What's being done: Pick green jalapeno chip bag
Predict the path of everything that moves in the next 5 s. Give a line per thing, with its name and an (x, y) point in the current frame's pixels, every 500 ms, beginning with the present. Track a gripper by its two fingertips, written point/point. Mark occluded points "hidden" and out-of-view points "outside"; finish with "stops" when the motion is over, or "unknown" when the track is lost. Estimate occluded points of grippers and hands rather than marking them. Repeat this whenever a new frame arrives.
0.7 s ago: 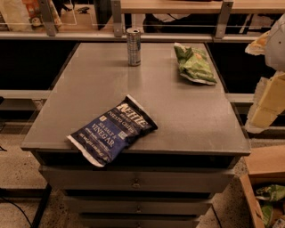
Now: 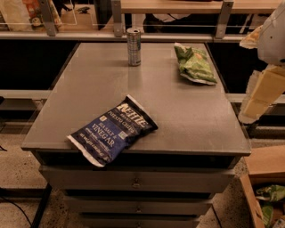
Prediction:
robot gripper with taped yellow fingers: (244, 121)/(241, 44) (232, 110)/(231, 39) (219, 99)/(220, 33) (208, 92)/(211, 30) (202, 86)/(206, 39) (198, 83)/(201, 45) (196, 85)/(199, 44) (195, 85)/(199, 44) (195, 85)/(201, 44) (195, 86)/(202, 45) (193, 83)/(196, 55)

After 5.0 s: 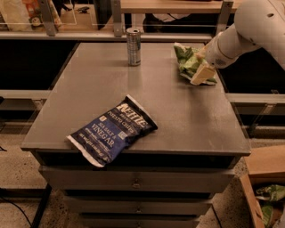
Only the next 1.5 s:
green jalapeno chip bag: (194, 65) (192, 62) (190, 60) (188, 62)
robot gripper with taped yellow fingers: (193, 83)/(196, 55) (193, 77)/(195, 62) (194, 73)/(193, 67) (196, 63)/(195, 59)

